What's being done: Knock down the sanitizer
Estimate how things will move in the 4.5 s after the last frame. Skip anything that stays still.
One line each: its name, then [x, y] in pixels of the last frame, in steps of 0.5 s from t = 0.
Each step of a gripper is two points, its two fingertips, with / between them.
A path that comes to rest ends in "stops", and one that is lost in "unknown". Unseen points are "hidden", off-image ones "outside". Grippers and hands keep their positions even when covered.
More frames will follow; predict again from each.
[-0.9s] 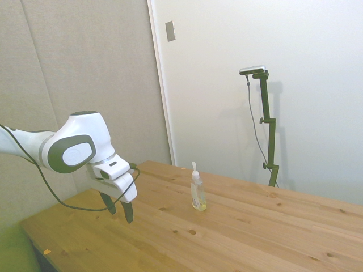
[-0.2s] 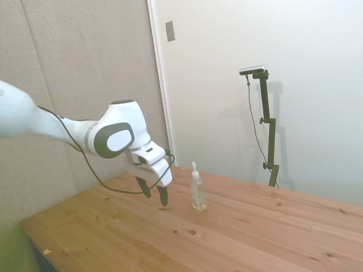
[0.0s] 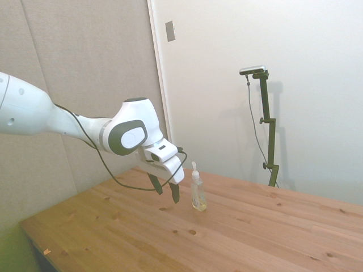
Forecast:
clear sanitizer pump bottle: [198, 192] [198, 192] [198, 192] [198, 192] [202, 190] [213, 192] [217, 193] stops
gripper: [176, 199]/[161, 191] [186, 197]/[173, 190] [190, 196]/[182, 191] [190, 190]/[188, 189] [202, 182]/[202, 182] [216, 178]/[216, 178] [221, 177]/[221, 177] [214, 178]/[214, 178] [196, 183]/[192, 180] [181, 193]/[172, 186]

